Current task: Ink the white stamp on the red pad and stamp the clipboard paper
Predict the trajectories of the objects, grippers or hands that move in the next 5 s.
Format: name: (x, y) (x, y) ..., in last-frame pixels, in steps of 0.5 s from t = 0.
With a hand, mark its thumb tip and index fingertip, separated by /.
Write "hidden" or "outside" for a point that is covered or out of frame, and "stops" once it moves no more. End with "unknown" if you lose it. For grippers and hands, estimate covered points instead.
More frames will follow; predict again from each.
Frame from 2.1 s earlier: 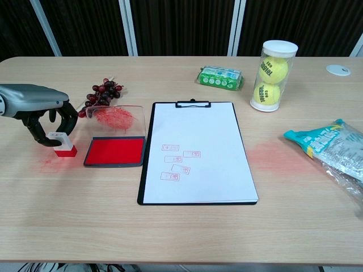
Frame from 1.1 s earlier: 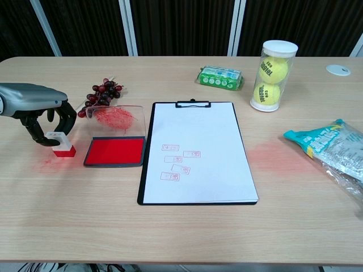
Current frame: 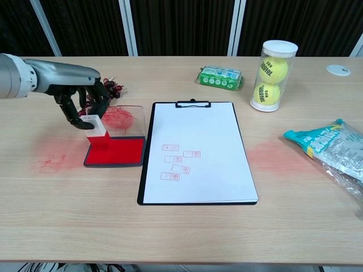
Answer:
white stamp with red base: (96, 129) (108, 139) (109, 142) (110, 144) (111, 145) (111, 145) (111, 146) (116, 129) (151, 121) (174, 113) (188, 117)
five-fingered robot hand: (92, 126)/(95, 118) (107, 137)/(109, 127) (109, 140)/(111, 131) (109, 143)/(112, 133) (111, 144)/(113, 135) (112, 146)/(114, 136) (112, 147)/(114, 136) (117, 130)/(119, 118) (152, 121)/(152, 109) (177, 112)/(175, 100) (192, 116)/(189, 104)

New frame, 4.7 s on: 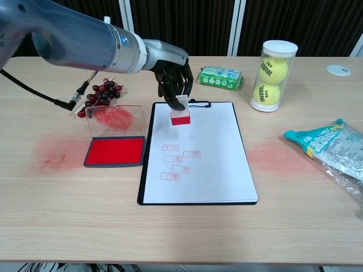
white stamp with red base: (180, 110) (194, 122) (195, 130) (195, 133) (194, 133) (194, 133) (193, 133) (193, 133) (192, 133) (190, 122) (180, 99)
five-fingered robot hand: (183, 108)/(181, 97) (197, 121)/(195, 109) (199, 129)/(196, 117) (199, 131)/(196, 120) (198, 132)/(196, 120) (197, 133)/(195, 121) (197, 134)/(195, 121) (197, 135)/(195, 122) (196, 135)/(194, 121) (194, 123)/(192, 111) (182, 99)/(181, 85)

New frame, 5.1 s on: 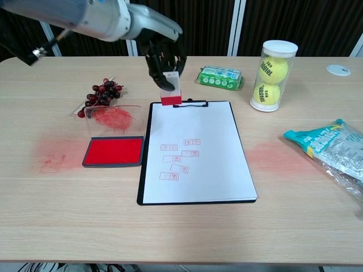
white stamp with red base: (171, 88) (91, 76) (23, 101) (29, 126) (37, 139) (45, 144) (50, 146) (51, 147) (50, 148) (48, 149) (46, 149)
five-fingered robot hand: (172, 88)/(172, 74) (89, 76)/(90, 61) (21, 101)/(24, 88) (27, 126)/(31, 114) (36, 139)/(39, 129) (44, 144)/(47, 133) (48, 146)/(52, 135) (50, 148)/(54, 137) (48, 148)/(53, 138) (46, 148)/(51, 137) (45, 146)/(49, 136)

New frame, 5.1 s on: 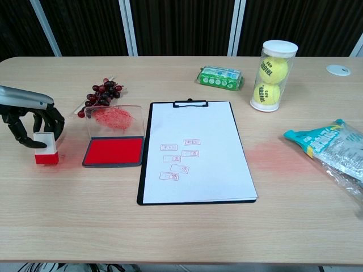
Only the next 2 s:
five-fingered robot hand: (45, 146)/(49, 136) (44, 143)/(48, 134) (41, 145)/(46, 134) (39, 143)/(43, 134) (22, 100)/(54, 73)

